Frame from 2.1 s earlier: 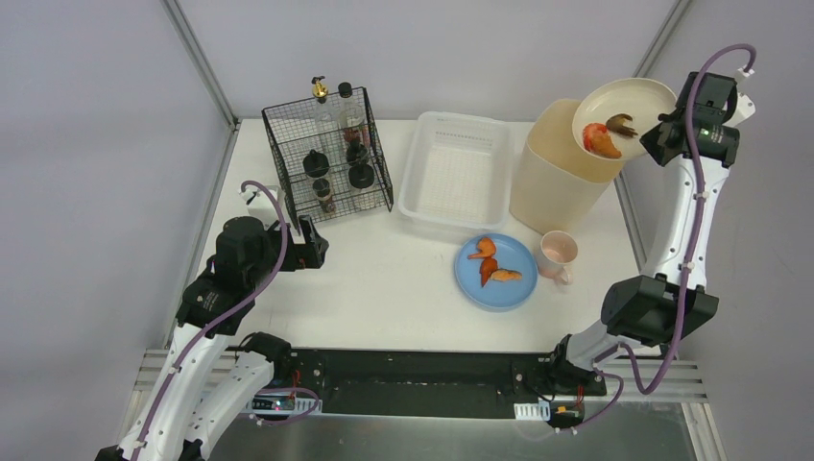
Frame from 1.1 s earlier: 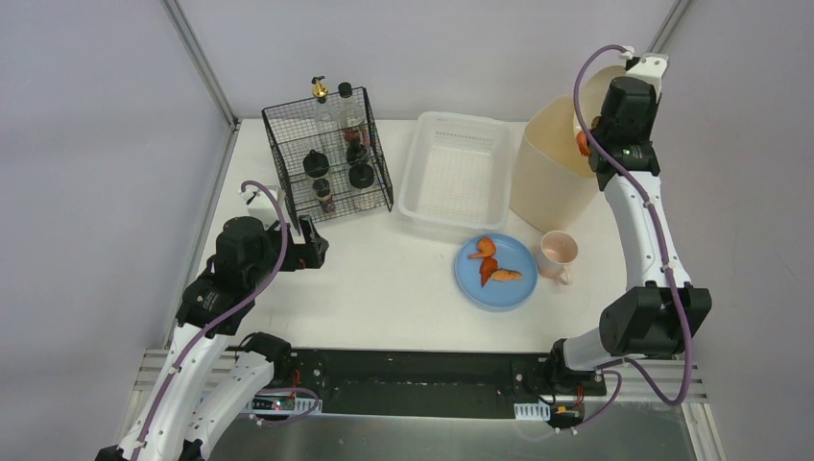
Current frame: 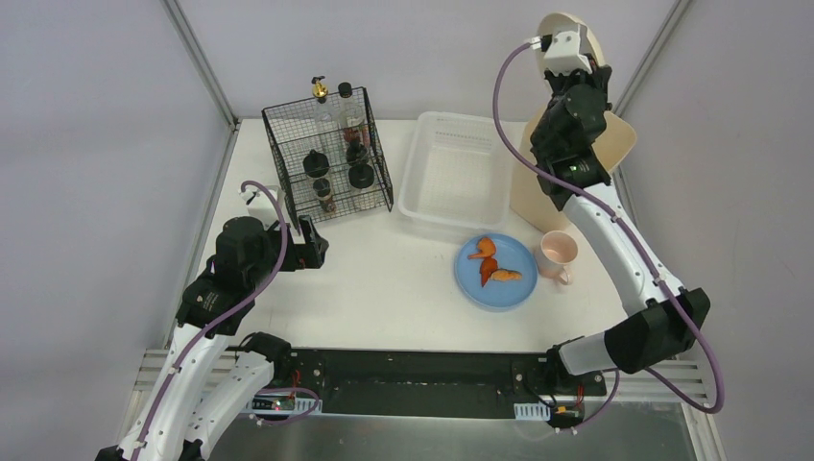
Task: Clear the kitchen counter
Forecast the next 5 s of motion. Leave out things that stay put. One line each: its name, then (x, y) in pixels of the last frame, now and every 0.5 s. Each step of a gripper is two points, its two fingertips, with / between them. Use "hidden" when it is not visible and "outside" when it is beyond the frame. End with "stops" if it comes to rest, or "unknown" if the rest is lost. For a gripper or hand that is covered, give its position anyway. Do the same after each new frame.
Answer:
cream plate: (571, 56) (503, 52) (455, 86) (445, 129) (455, 145) (461, 157) (457, 166) stops
robot's right gripper: (608, 67)/(608, 67) (560, 45)/(560, 45) (491, 97)/(492, 97) (478, 158)/(478, 158) (474, 173)/(474, 173) (474, 185)/(474, 185) (467, 184)/(470, 195) (465, 177)/(473, 198) (465, 160)/(481, 183) (499, 235)/(519, 256) (513, 285)/(530, 307)

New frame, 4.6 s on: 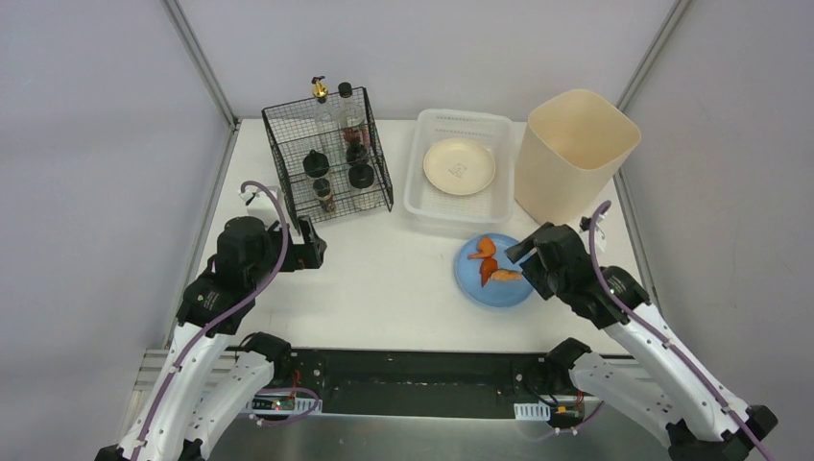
blue plate: (495, 271) (495, 271) (495, 271) (488, 270) (478, 272) (456, 259) (430, 229) (451, 172) (502, 118) (568, 98) (606, 109)
orange shrimp: (483, 248) (483, 248) (483, 248) (472, 251) (456, 257) (430, 248) (399, 223) (423, 164) (476, 107) (543, 83) (583, 97)
red-brown chicken wing: (487, 270) (487, 270) (487, 270) (478, 272) (465, 278) (444, 268) (417, 243) (437, 188) (484, 139) (542, 120) (580, 132)
salmon slice: (506, 275) (506, 275) (506, 275) (499, 272) (487, 273) (464, 259) (436, 228) (459, 172) (509, 123) (574, 106) (607, 119)
robot's right gripper: (509, 250)/(528, 272) (511, 291)/(526, 312) (504, 295)/(514, 310) (505, 300)/(506, 303) (506, 304)/(506, 304) (487, 294)/(487, 294) (463, 255)/(464, 255) (481, 195)/(481, 195) (528, 140)/(528, 140) (589, 134)/(589, 134) (637, 144)/(637, 144)

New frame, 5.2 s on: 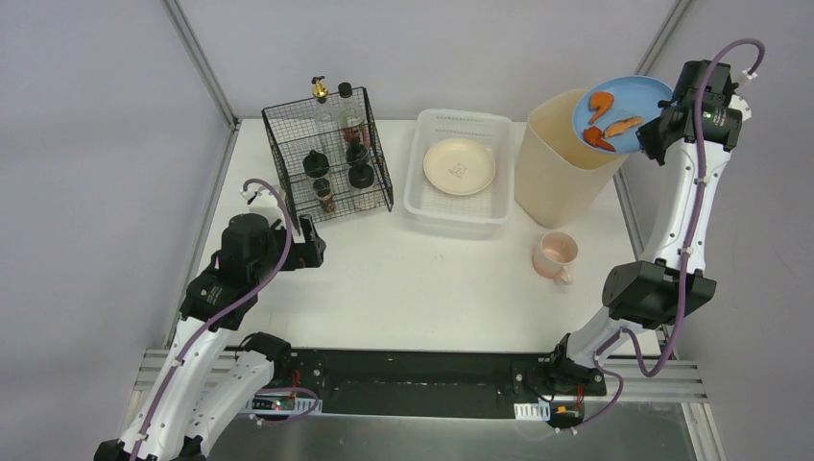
blue plate: (623, 115) (623, 118) hidden hidden (585, 52) (508, 53) (448, 121) (451, 144) (454, 149) (458, 155) (459, 163)
red-brown chicken wing: (598, 139) (597, 145) (584, 149) hidden hidden hidden hidden hidden hidden hidden hidden
robot's right gripper: (649, 149)/(649, 149) (652, 143)/(653, 143) (640, 121)/(640, 121) (646, 90)/(646, 90) (610, 61)/(610, 61) (557, 64)/(557, 64) (484, 143)/(484, 143) (479, 179)/(479, 179) (470, 180)/(470, 180) (468, 186)/(468, 186) (466, 180)/(469, 193)

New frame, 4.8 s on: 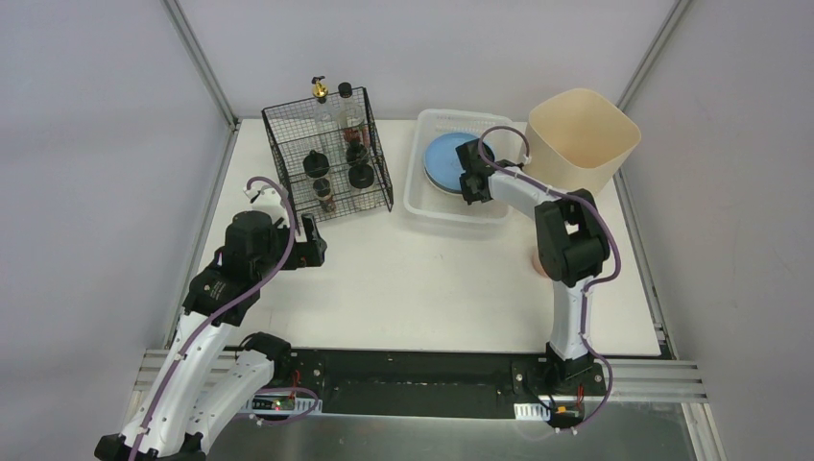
pink mug: (556, 256) (556, 256) (556, 256) (556, 256) (556, 256) (556, 256) (555, 258) (555, 263) (550, 272) (528, 258) (494, 201)
robot's right gripper: (467, 187)/(468, 190) (466, 175)/(470, 193) (469, 157)/(478, 177) (502, 192)/(518, 210) (539, 240)/(555, 256) (546, 244)/(562, 259) (537, 242)/(552, 255) (539, 245)/(546, 252) (543, 252)/(544, 252) (524, 243)/(524, 243) (486, 184)/(487, 184)

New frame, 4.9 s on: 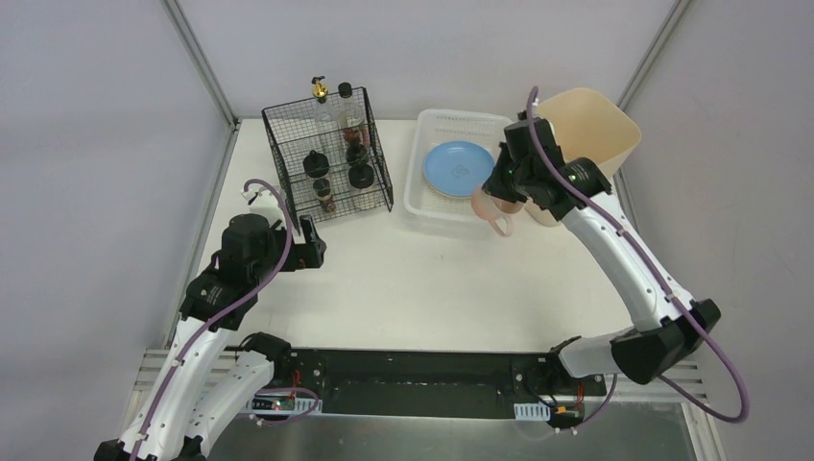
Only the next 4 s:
pink mug: (497, 205) (467, 175) (452, 181) (446, 192) stops
robot's right gripper: (488, 186)/(489, 187) (456, 164)/(456, 164) (440, 174)/(441, 174) (435, 191)/(435, 191) (439, 200)/(439, 200) (436, 199)/(437, 197) (430, 203)/(443, 192) (430, 189)/(461, 169) (454, 205)/(488, 198)

